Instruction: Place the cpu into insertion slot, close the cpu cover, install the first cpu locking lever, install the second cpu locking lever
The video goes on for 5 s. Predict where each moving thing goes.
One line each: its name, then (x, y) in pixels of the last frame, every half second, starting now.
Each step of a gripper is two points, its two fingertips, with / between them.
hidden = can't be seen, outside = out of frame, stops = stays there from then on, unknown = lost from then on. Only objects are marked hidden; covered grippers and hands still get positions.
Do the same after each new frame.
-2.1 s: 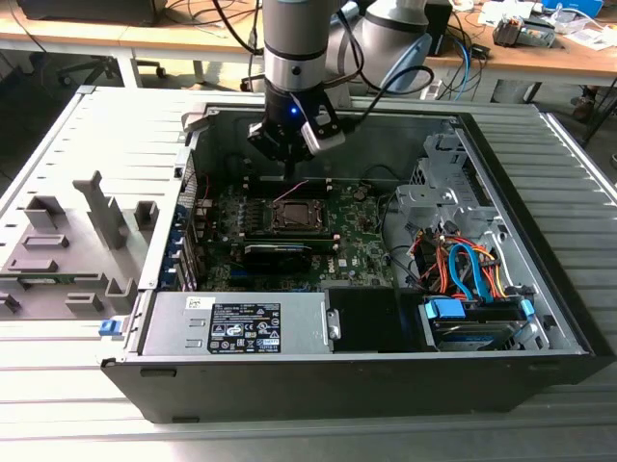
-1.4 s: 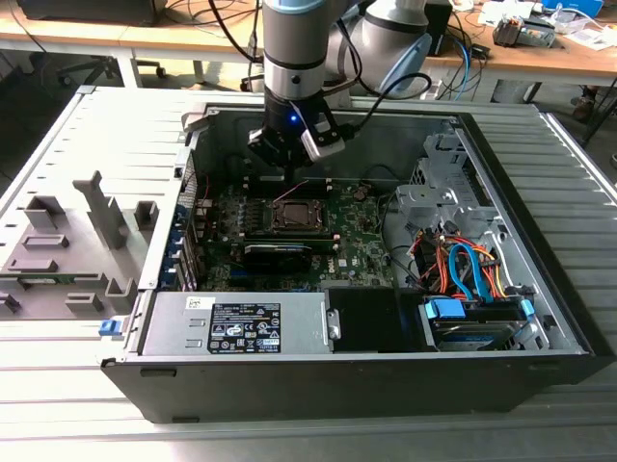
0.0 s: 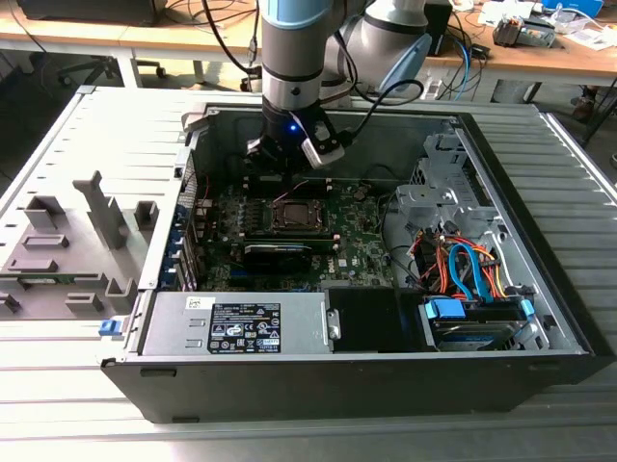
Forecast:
gripper: (286, 187)/(286, 187) (286, 189)/(286, 189) (287, 192)/(287, 192) (289, 192)/(288, 192) (290, 193)/(290, 193) (292, 194)/(292, 194) (293, 195)/(293, 195) (294, 195)/(294, 195) stops

